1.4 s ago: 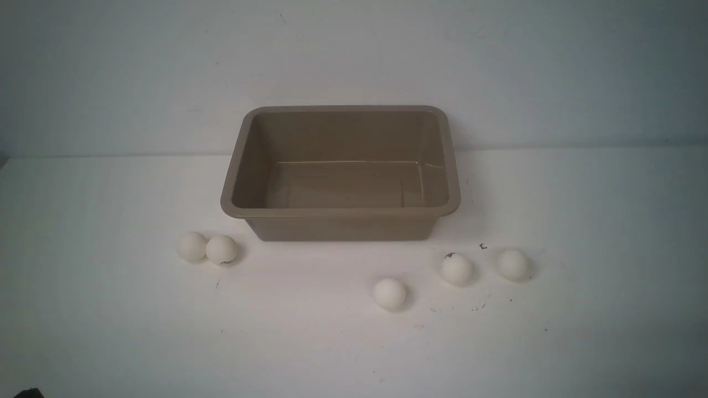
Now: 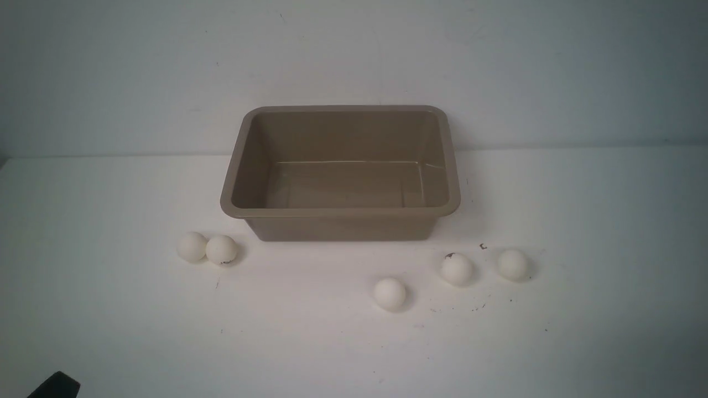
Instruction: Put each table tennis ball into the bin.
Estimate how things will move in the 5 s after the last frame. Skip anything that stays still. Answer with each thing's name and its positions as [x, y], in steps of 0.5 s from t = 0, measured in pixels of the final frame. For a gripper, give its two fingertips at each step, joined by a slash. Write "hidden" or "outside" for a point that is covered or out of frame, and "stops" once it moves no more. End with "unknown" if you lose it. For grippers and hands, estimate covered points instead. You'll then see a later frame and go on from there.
white table tennis ball: [513, 264] [513, 264] [513, 264] [512, 264] [512, 264] [512, 264] [512, 264] [512, 264] [521, 241] [481, 199] [415, 185]
robot's left gripper: [63, 387]/[63, 387] [39, 348]/[39, 348] outside outside [31, 220]/[31, 220] [149, 234]/[149, 234] [154, 244]/[154, 244] stops
robot's right gripper: outside outside outside outside [690, 230]/[690, 230] [602, 230]/[605, 229] [527, 235]/[536, 229] [497, 256]/[532, 237] [499, 270]/[523, 257] [447, 146]/[472, 130] [397, 187]/[420, 173]

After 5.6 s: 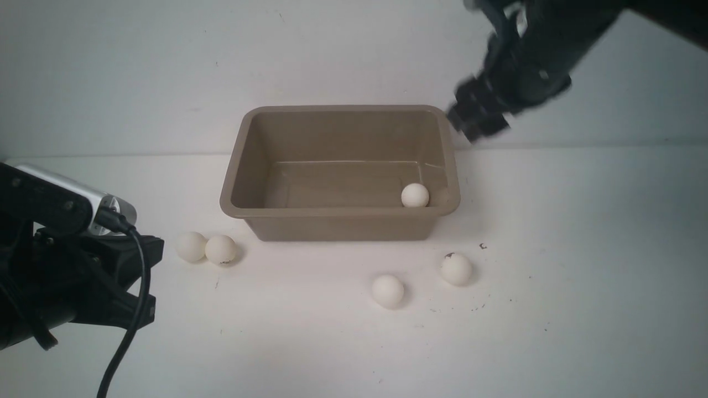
white table tennis ball: [415, 196] [406, 176] [407, 180] [408, 184] [409, 188] [411, 182] [402, 160] hidden hidden hidden [386, 165]
white table tennis ball: [457, 269] [457, 269] hidden hidden hidden [375, 212] [333, 207] [355, 176] [366, 166] hidden hidden
robot's left gripper: [158, 247]/[158, 247] [163, 250]/[163, 251] [166, 253]/[166, 253] [165, 253]/[167, 253] [165, 253]/[167, 253] [165, 253]/[167, 254] [161, 263]/[163, 264] [162, 264]/[163, 264] [162, 264]/[163, 265] [162, 264]/[163, 264] [155, 258]/[157, 259]
robot's right gripper: [470, 133]/[505, 111] [454, 253]/[485, 236] [440, 272]/[469, 256] [440, 268]/[463, 253] [389, 144]/[412, 127] [379, 170]/[408, 151] [395, 162]/[431, 141] [375, 287]/[407, 261] [371, 304]/[398, 282] [325, 269]/[348, 245] [372, 167]/[394, 150]

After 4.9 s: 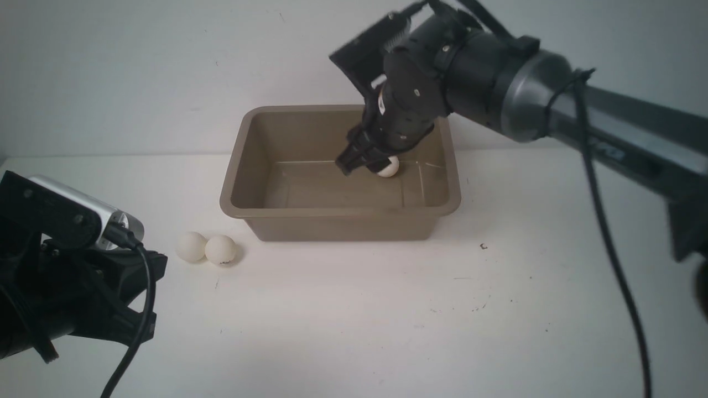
white table tennis ball: [386, 165] hidden [384, 181] [377, 180] [368, 182] stops
white table tennis ball: [193, 247] [193, 247] [193, 247] [193, 247] [193, 247] [193, 247] [193, 247] [193, 250] [180, 180] [284, 160] [305, 176]
white table tennis ball: [221, 250] [221, 250] [221, 250] [221, 250] [223, 250] [233, 251] [251, 253] [281, 256] [301, 263] [315, 274] [317, 278]
robot's left gripper: [160, 263]/[162, 264] [129, 260]/[147, 267] [91, 232]/[116, 236] [133, 199]/[158, 203] [154, 226]/[185, 230] [173, 232]/[202, 235] [185, 238]/[214, 241] [186, 242]/[210, 245] [180, 168]/[206, 174] [282, 147]/[303, 156] [279, 132]/[310, 146]
robot's right gripper: [365, 154]/[388, 136] [379, 181]/[411, 158] [444, 21]/outside [573, 12]/outside outside outside outside outside outside outside outside

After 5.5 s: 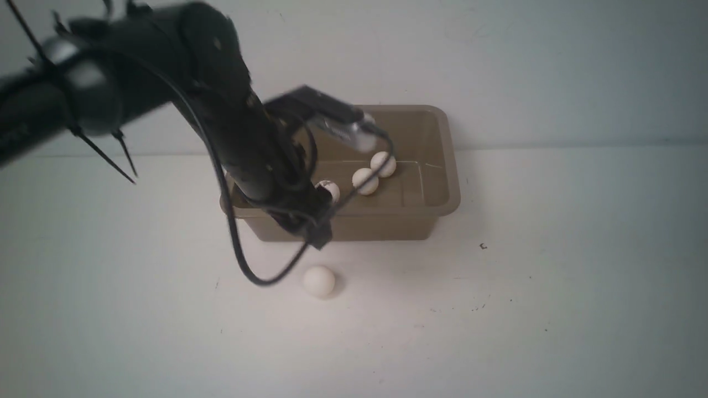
white table tennis ball: [365, 181] [365, 181] [365, 181] [368, 181] [367, 206] [364, 215] [372, 216] [377, 216] [377, 216] [373, 216] [366, 214]
white table tennis ball: [326, 192] [338, 197] hidden [335, 201] hidden hidden [303, 217] [320, 216] stops
white table tennis ball: [319, 282] [314, 284] [313, 285] hidden hidden hidden [337, 197] [348, 194] stops
robot's left gripper: [292, 219]/[321, 239] [299, 253]/[324, 275] [296, 268]/[321, 290] [303, 277]/[322, 292] [331, 212]/[353, 231] [300, 161]/[320, 176] [304, 140]/[332, 162] [98, 34]/[120, 49] [123, 169]/[130, 188] [187, 182]/[194, 209] [227, 188]/[236, 214]

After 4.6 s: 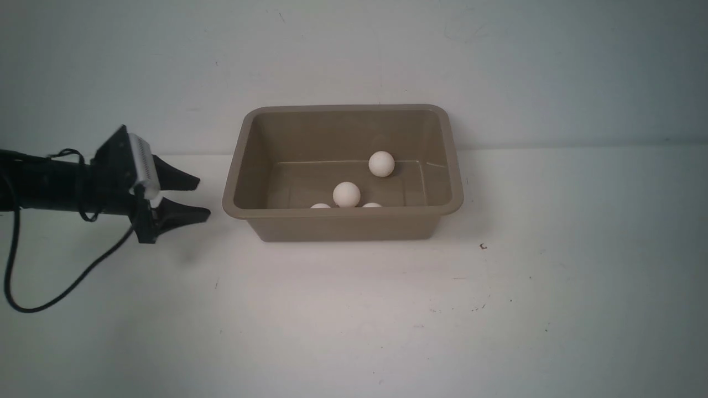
white table tennis ball: [382, 164] [382, 164] [382, 164] [382, 164] [388, 166] [392, 167] stops
white table tennis ball: hidden hidden hidden hidden hidden hidden hidden [320, 115] [320, 188] [314, 197] [319, 201]
white table tennis ball: [321, 216] [325, 216] [324, 216] [323, 216] [332, 216] stops
robot's left gripper: [198, 188]/[205, 215] [226, 184]/[237, 209] [226, 175]/[239, 199] [236, 173]/[250, 194] [257, 161]/[271, 183] [257, 157]/[269, 172] [228, 52]/[244, 67] [330, 109]/[343, 125] [316, 123]/[341, 141] outside [54, 135]/[54, 136]
robot's right gripper: outside outside outside [686, 296]/outside [671, 283]/outside [667, 276]/outside [667, 250]/outside [674, 223]/outside [675, 224]/outside outside outside

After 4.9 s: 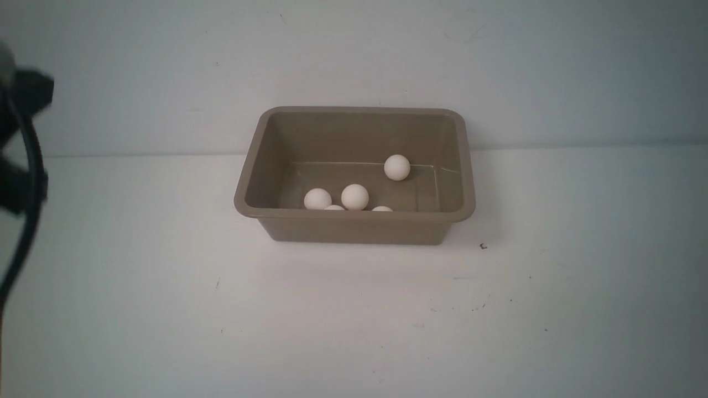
robot's left gripper: [45, 90]/[45, 90] [72, 163]/[73, 163] [51, 185]/[51, 185] outside outside outside [7, 390]/[7, 390] [3, 385]/[4, 385] stops

